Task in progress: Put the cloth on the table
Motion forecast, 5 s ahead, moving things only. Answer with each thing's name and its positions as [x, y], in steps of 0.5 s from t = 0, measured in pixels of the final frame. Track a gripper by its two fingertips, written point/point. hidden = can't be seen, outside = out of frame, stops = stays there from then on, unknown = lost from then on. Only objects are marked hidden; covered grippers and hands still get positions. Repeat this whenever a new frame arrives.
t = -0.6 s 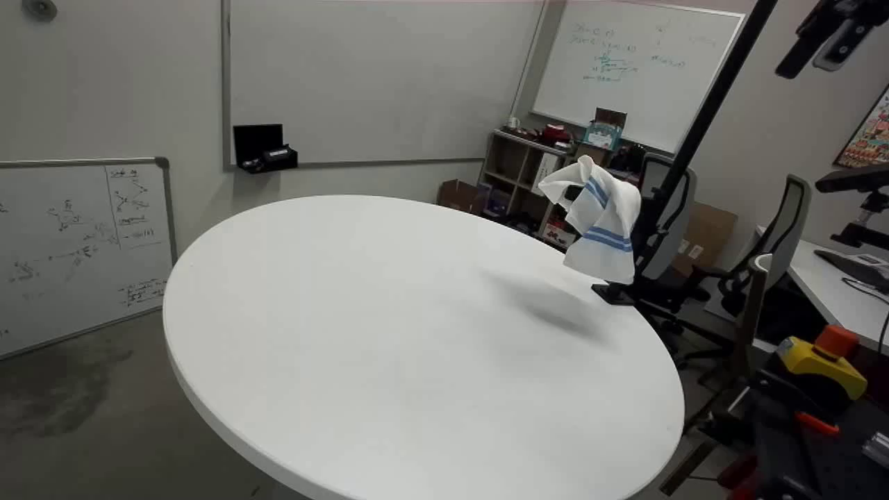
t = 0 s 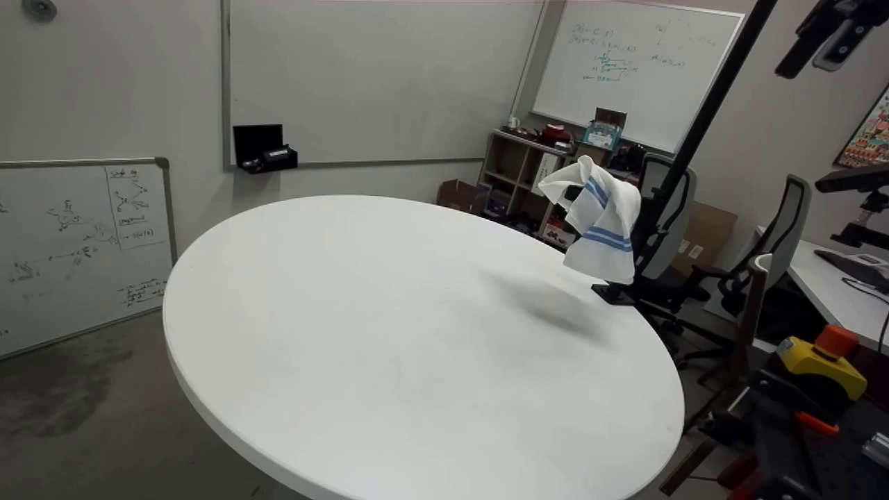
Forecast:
white cloth with blue stripes: [599, 218] [599, 218] [599, 218] [599, 218] [599, 218] [599, 218] [599, 218] [599, 218] [598, 216] [596, 208] [594, 200]
gripper: [782, 76]/[817, 70] [782, 76]/[817, 70] [747, 66]/[759, 62] [717, 104]/[703, 104] [681, 136]/[657, 138] [650, 147]/[625, 150] [635, 150]/[610, 154] [628, 171]/[601, 172] [622, 184]/[600, 184] [614, 189]/[608, 189] [610, 181]/[609, 181]

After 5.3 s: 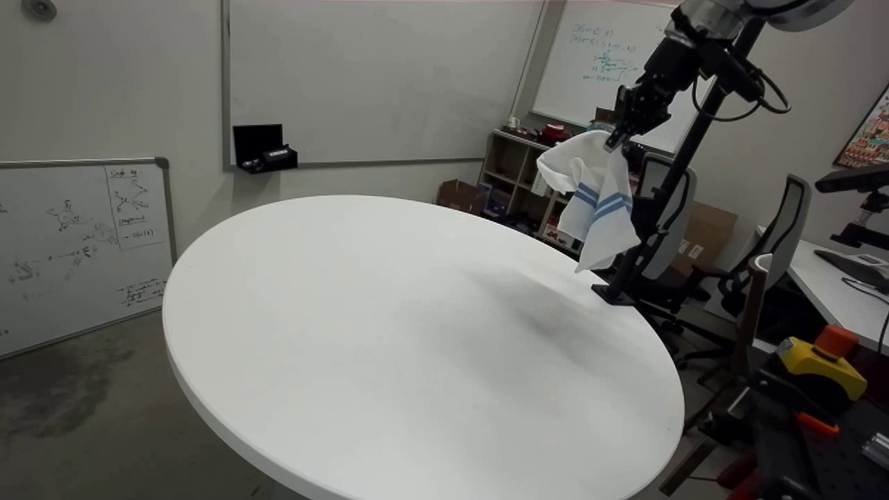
white cloth with blue stripes: [593, 196] [617, 166] [641, 135] [661, 134] [673, 191] [667, 256] [615, 306] [585, 307] [582, 315] [578, 333] [575, 343]
gripper: [611, 151]/[609, 150] [628, 64]/[627, 63] outside outside outside [717, 167]/[719, 167] [644, 207]/[644, 208] [609, 219]/[608, 220] [617, 233]/[617, 235] [627, 244]/[623, 263] [634, 246]/[625, 277]

